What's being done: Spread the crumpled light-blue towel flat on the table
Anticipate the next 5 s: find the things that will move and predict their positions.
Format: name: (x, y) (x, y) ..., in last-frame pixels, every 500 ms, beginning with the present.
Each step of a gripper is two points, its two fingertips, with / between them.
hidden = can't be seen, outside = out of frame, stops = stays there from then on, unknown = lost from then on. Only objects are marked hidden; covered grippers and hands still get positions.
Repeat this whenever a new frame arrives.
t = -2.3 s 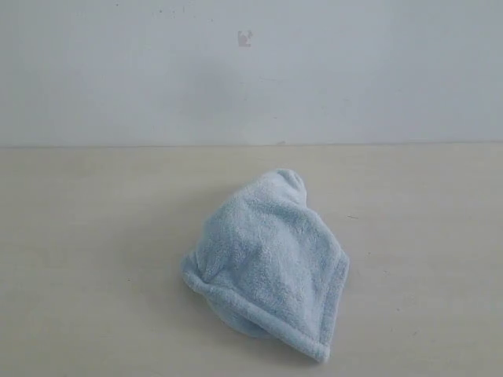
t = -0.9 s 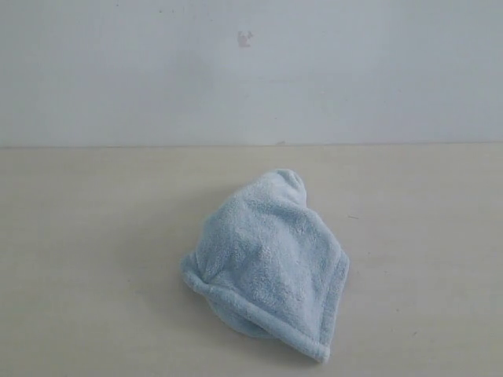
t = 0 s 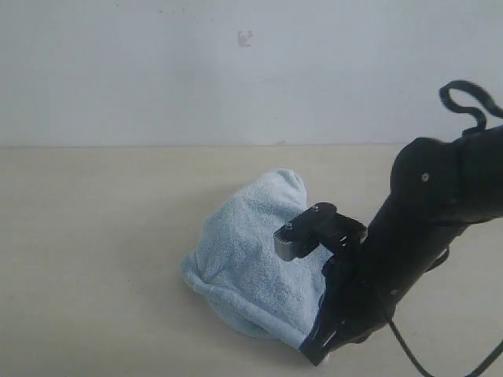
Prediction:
light-blue towel: (270, 263) (270, 263) (270, 263) (270, 263) (270, 263) (270, 263) (258, 269) (387, 258) (405, 302) (401, 327) (401, 330)
robot's right gripper: (323, 344)/(324, 344) (292, 340)/(318, 312) (248, 324)/(248, 323) (330, 287)/(330, 287) (278, 364)/(293, 329) (292, 361)/(308, 331) (285, 297)/(286, 295) outside (433, 151)/(434, 151) (404, 192)/(433, 179) (397, 147)/(443, 139)

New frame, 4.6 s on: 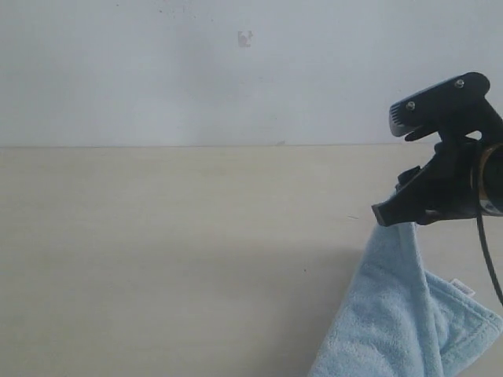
light-blue towel: (401, 330) (401, 330) (401, 330) (401, 330) (401, 330) (401, 330) (401, 330) (327, 330) (230, 303) (215, 297) (215, 297)
robot's left gripper: outside outside outside (153, 349)/(153, 353) outside outside outside (133, 268)/(135, 274) (1, 247)/(6, 250) (27, 281)/(31, 285) (43, 273)/(47, 276)
robot's right gripper: (396, 192)/(435, 175) (404, 135)/(453, 127) (414, 98)/(466, 90) (401, 139)/(450, 126) (400, 137)/(449, 125) (400, 137)/(448, 125) (400, 137)/(448, 125) (401, 137)/(449, 124) (391, 171)/(436, 155) (375, 241)/(413, 228) (348, 249)/(385, 246)

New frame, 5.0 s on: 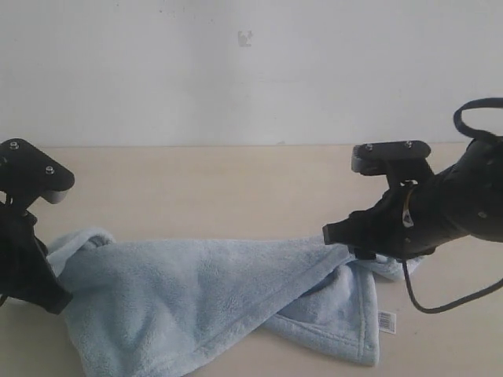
light-blue towel: (215, 297) (215, 297) (215, 297) (233, 279) (286, 277) (320, 280) (315, 282) (314, 283) (324, 276) (336, 284) (301, 289)
robot's left gripper: (43, 273)/(47, 276) (52, 267)/(56, 270) (53, 266)/(57, 269) (46, 240)/(61, 255) (78, 202)/(131, 240) (209, 288)/outside (251, 305)/outside (268, 342)/outside (272, 350)/(274, 354) (199, 310)/(198, 316) (191, 296)/(190, 301)
robot's right gripper: (348, 249)/(385, 246) (319, 247)/(354, 251) (331, 245)/(335, 246) (339, 200)/(340, 200) (439, 137)/(440, 137) (446, 202)/(447, 202) (439, 200)/(439, 200) (436, 201)/(436, 201) (428, 197)/(428, 197) (429, 194)/(429, 194) (427, 192)/(428, 192)

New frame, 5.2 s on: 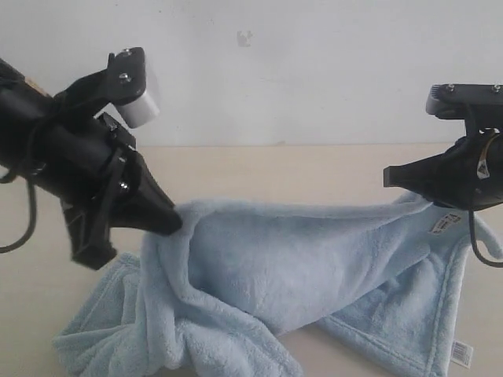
light-blue towel: (283, 291) (287, 288) (289, 296) (289, 299) (286, 296) (281, 289) (277, 288) (279, 314) (274, 318) (274, 320) (279, 318)
robot's left gripper: (182, 222)/(182, 226) (183, 226)/(187, 230) (172, 169)/(200, 201) (275, 334)/outside (277, 351)/outside (257, 337)/(257, 342) (80, 156)/(82, 160) (51, 271)/(53, 275) (98, 252)/(102, 255) (90, 241)/(136, 278) (67, 236)/(112, 269)
robot's right gripper: (426, 191)/(427, 191) (427, 192)/(428, 192) (427, 192)/(428, 192) (425, 190)/(425, 191) (422, 192)/(422, 192) (422, 192)/(422, 192) (422, 192)/(422, 192) (441, 213)/(441, 213) (434, 254)/(467, 250) (450, 276)/(487, 280) (484, 241)/outside

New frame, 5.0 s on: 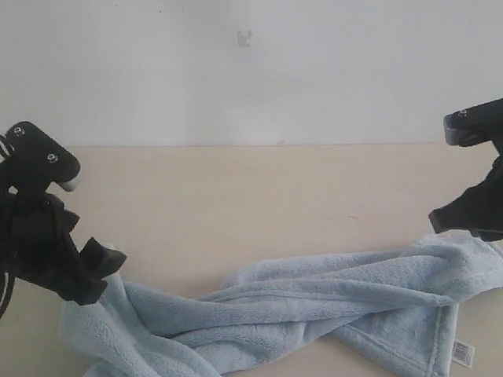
light-blue towel: (279, 318) (279, 318) (279, 318) (277, 318) (264, 287) (256, 202) (276, 257) (297, 322) stops
robot's left gripper: (76, 229)/(120, 266) (81, 235)/(129, 248) (94, 251)/(125, 266) (102, 263)/(105, 264) (67, 167)/(71, 168) outside outside (91, 227)/(93, 230) (95, 203)/(98, 205) (81, 192)/(118, 221) (99, 170)/(115, 173)
robot's right gripper: (470, 230)/outside (485, 296)/outside (457, 258)/outside (443, 280)/(450, 286) (414, 200)/(415, 201) (443, 42)/(444, 43) outside (463, 250)/(465, 250) (445, 207)/(473, 208) (445, 192)/(474, 194) (457, 175)/(463, 176)

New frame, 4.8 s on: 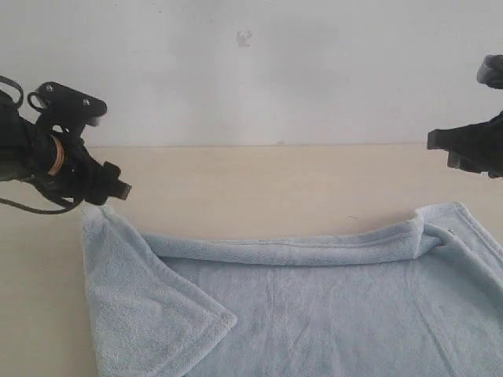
robot's left gripper: (74, 172)/(119, 190) (183, 264)/(185, 267) (148, 365)/(150, 369) (170, 362)/outside (100, 368)/(101, 371) outside (162, 348)/(164, 351) (167, 358)/outside (111, 342)/(113, 346) outside outside
robot's right gripper: (446, 160)/(476, 163) (398, 219)/(398, 219) (398, 294)/(398, 294) (386, 274)/(386, 274) (385, 274)/(386, 274) (381, 272)/(381, 272) (370, 267)/(370, 267) (370, 267)/(370, 267) (370, 268)/(370, 268) (369, 269)/(369, 269) (368, 276)/(369, 276)

